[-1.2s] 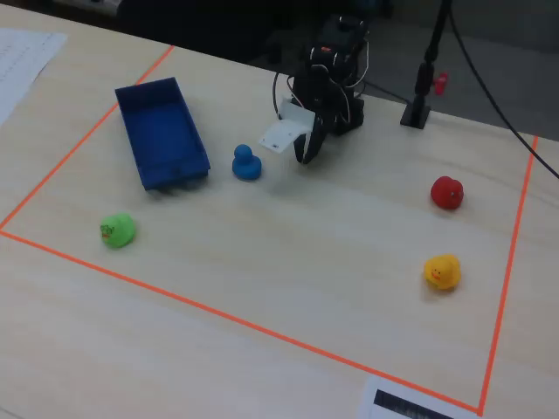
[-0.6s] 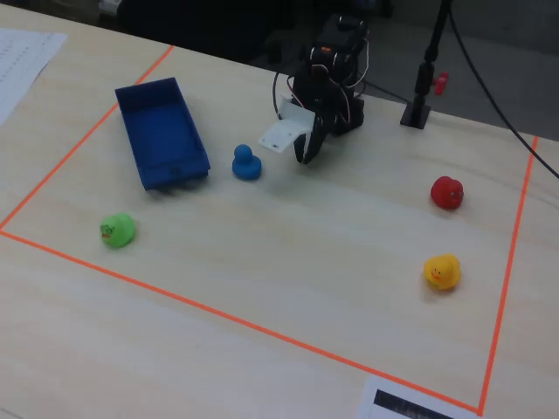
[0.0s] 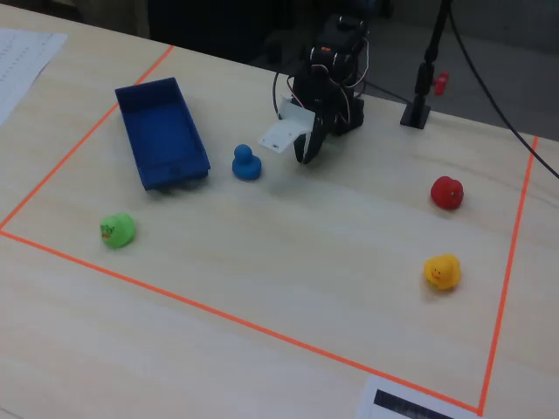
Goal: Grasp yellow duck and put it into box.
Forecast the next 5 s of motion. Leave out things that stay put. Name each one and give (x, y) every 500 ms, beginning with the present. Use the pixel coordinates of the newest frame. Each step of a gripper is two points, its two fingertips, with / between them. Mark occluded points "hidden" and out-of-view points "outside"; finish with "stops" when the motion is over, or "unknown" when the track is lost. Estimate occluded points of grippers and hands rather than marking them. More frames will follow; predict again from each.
yellow rubber duck: (442, 271) (442, 271) (442, 271) (442, 271) (442, 271) (442, 271) (442, 271) (442, 271) (444, 270) (444, 266) (404, 232)
gripper: (302, 164)/(302, 164) (302, 164)/(302, 164) (302, 132)/(325, 141) (349, 145)/(386, 154) (396, 183)/(442, 191) (416, 211)/(466, 217) (426, 232)/(477, 239) (430, 250)/(480, 257) (429, 263)/(479, 270) (436, 278)/(452, 280) (426, 256)/(431, 257)

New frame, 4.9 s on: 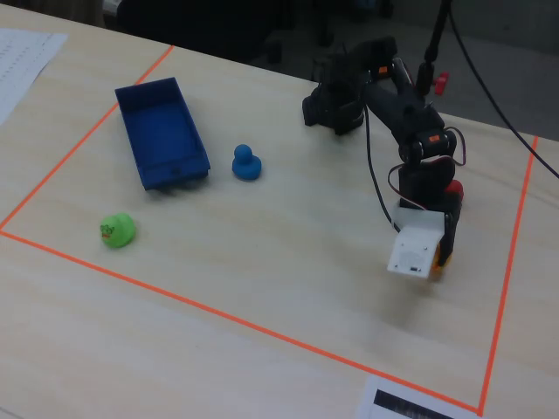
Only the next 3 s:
yellow rubber duck: (434, 257) (282, 146) (157, 113) (175, 138) (166, 141) stops
gripper: (431, 268)/(437, 269) (234, 135)/(238, 135) (142, 106)/(142, 108) (158, 117)/(157, 134) (279, 144)/(279, 144) (302, 165)/(302, 165) (301, 163)/(301, 163)

